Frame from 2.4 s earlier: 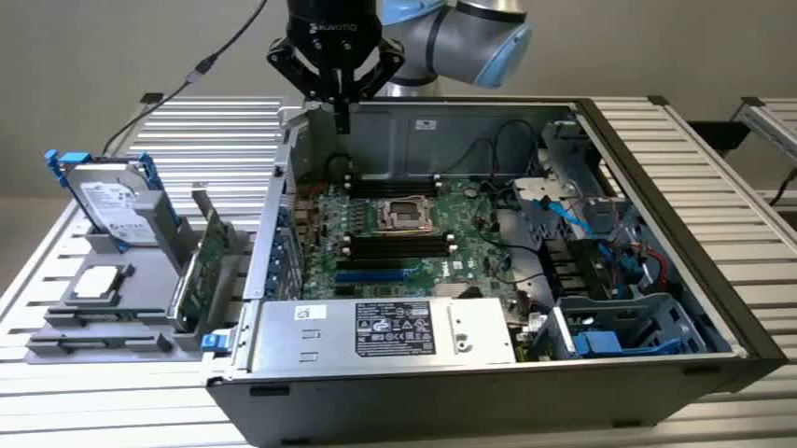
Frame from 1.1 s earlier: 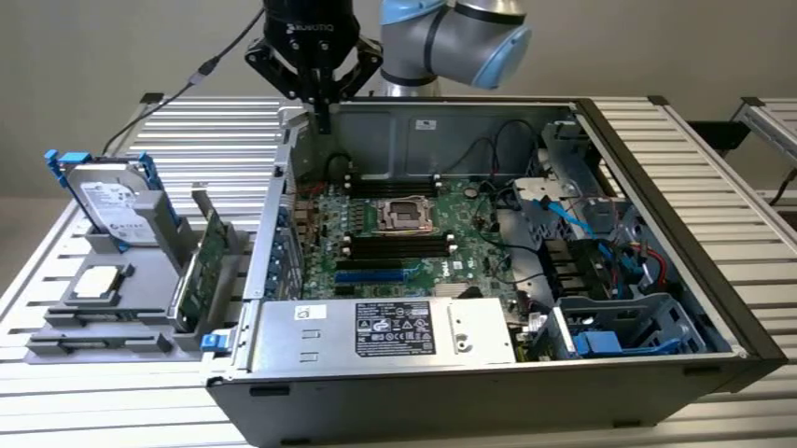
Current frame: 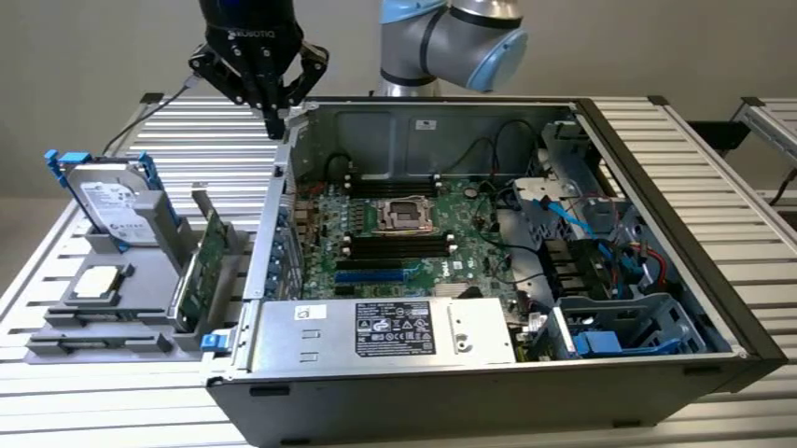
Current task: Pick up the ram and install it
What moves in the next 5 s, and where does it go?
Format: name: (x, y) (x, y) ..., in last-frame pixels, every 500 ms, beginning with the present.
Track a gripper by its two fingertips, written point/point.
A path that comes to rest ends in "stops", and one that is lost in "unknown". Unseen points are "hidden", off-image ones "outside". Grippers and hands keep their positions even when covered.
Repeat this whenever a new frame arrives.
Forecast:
gripper: (278, 134)/(278, 134) (257, 138)/(256, 138) (235, 142)/(235, 142) (214, 146)/(213, 146) (193, 151)/(193, 151) (171, 157)/(170, 157) (148, 164)/(147, 164) (127, 173)/(127, 173) (109, 182)/(108, 182) (91, 191)/(91, 191) (74, 201)/(74, 201)

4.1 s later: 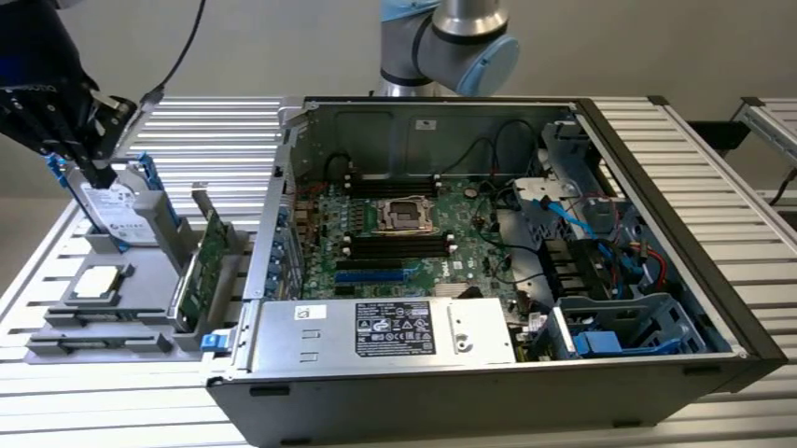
gripper: (105, 184)/(104, 184) (88, 193)/(87, 193) (71, 203)/(70, 203) (56, 216)/(55, 216) stops

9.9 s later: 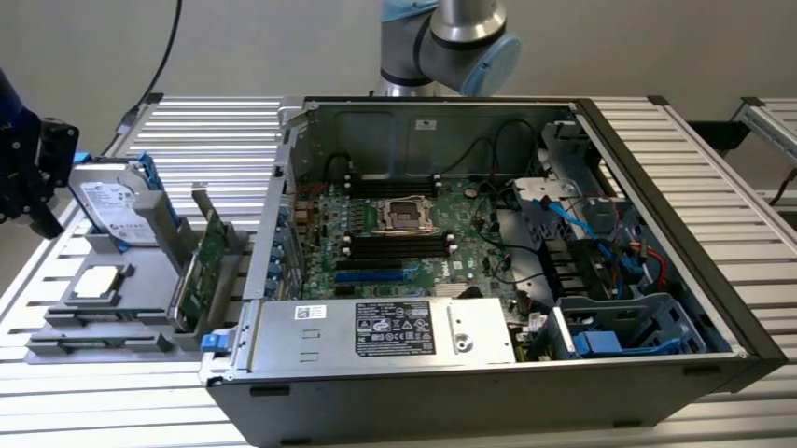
gripper: (49, 235)/(49, 235) (48, 236)/(48, 237) (47, 238)/(47, 238) (47, 239)/(46, 240) (45, 241)/(45, 241) (48, 239)/(43, 244) (54, 236)/(35, 256) (54, 245)/(37, 265) (57, 253)/(40, 274) (59, 262)/(43, 283) (61, 271)/(46, 293)

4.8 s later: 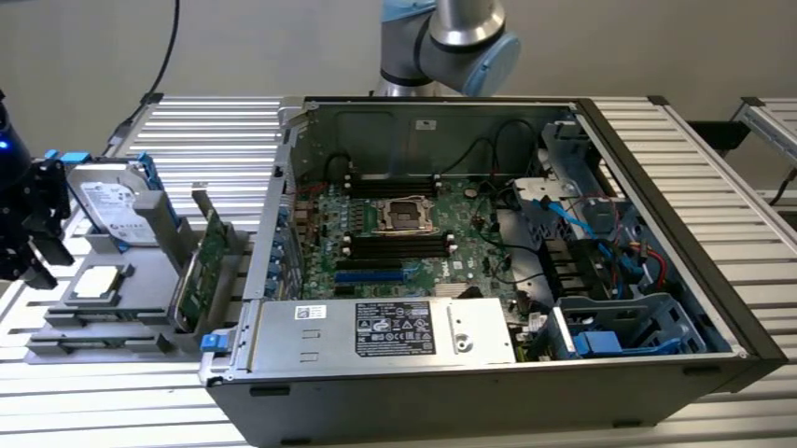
gripper: (60, 268)/(45, 289) (63, 277)/(48, 298) (65, 285)/(51, 307) (68, 294)/(54, 316) (70, 302)/(57, 324) (75, 308)/(62, 331) (83, 313)/(70, 335) (91, 317)/(79, 339) (95, 321)/(84, 343) (99, 326)/(88, 347) (102, 330)/(92, 351)

